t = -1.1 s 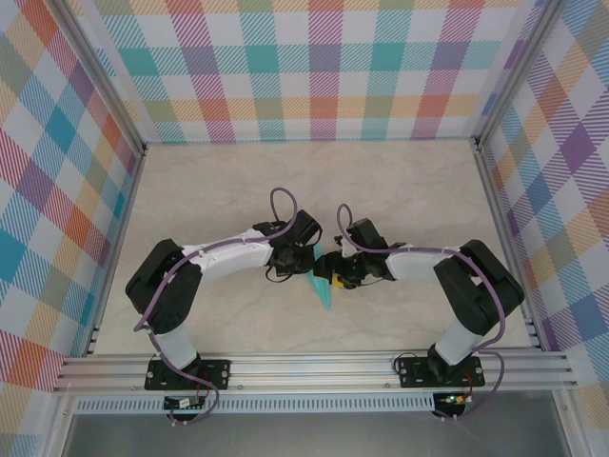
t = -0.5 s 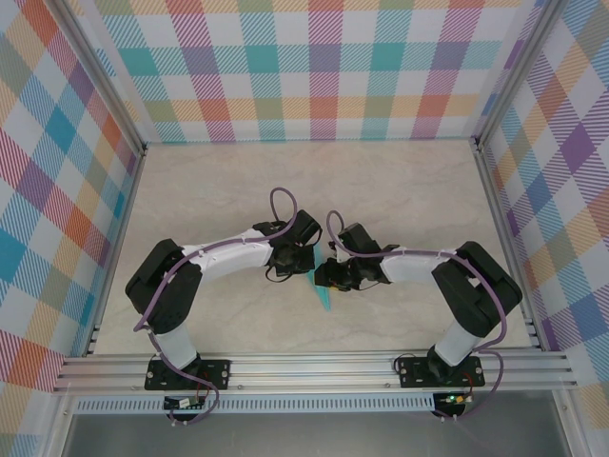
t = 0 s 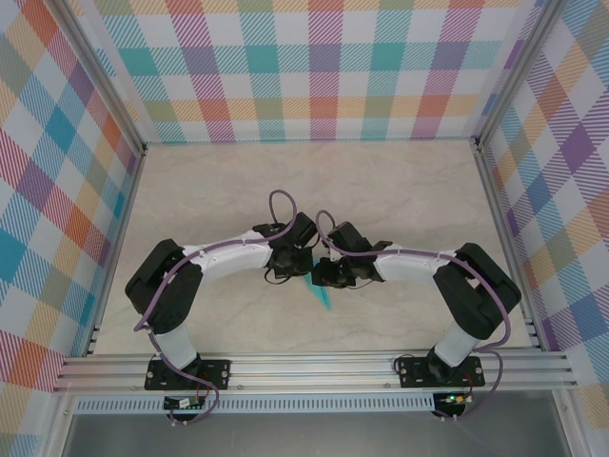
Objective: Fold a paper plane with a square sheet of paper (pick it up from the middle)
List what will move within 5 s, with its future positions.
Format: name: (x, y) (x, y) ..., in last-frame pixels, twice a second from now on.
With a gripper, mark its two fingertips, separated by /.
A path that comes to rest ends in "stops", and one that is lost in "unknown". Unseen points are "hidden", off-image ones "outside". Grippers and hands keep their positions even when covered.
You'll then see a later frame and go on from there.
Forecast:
teal paper plane: (320, 273) (321, 272) (321, 272) (320, 272) (320, 272) (322, 269) (326, 257) (327, 244) (327, 245) (327, 243) (327, 240)
robot's left gripper: (301, 269)/(301, 269) (300, 270)/(300, 270) (300, 270)/(300, 270) (301, 269)/(301, 269) (301, 269)/(301, 269) (300, 269)/(301, 269) (288, 254)/(300, 251) (268, 260)/(281, 255) stops
robot's right gripper: (313, 282)/(319, 282) (316, 282)/(324, 282) (317, 284)/(323, 284) (315, 284)/(321, 284) (315, 282)/(320, 281) (317, 282)/(320, 282) (328, 260)/(329, 260) (327, 253)/(330, 253) (327, 257)/(332, 257) (326, 255)/(332, 255) (324, 250)/(332, 250)

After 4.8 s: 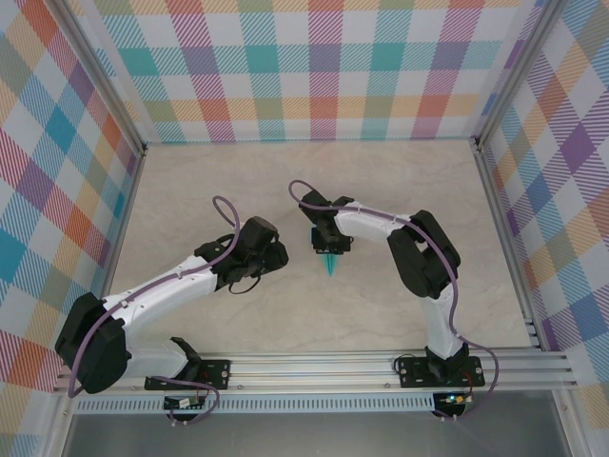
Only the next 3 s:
robot's left gripper: (267, 260)/(281, 255) (266, 260)/(281, 255) (256, 254)/(273, 249) (223, 246)/(254, 238) (173, 250)/(207, 237) (173, 251)/(207, 241) (190, 235)/(222, 231)
robot's right gripper: (325, 250)/(332, 250) (324, 250)/(333, 250) (318, 233)/(336, 234) (376, 208)/(415, 215) (409, 238)/(444, 241) (402, 226)/(435, 226) (404, 220)/(436, 221)

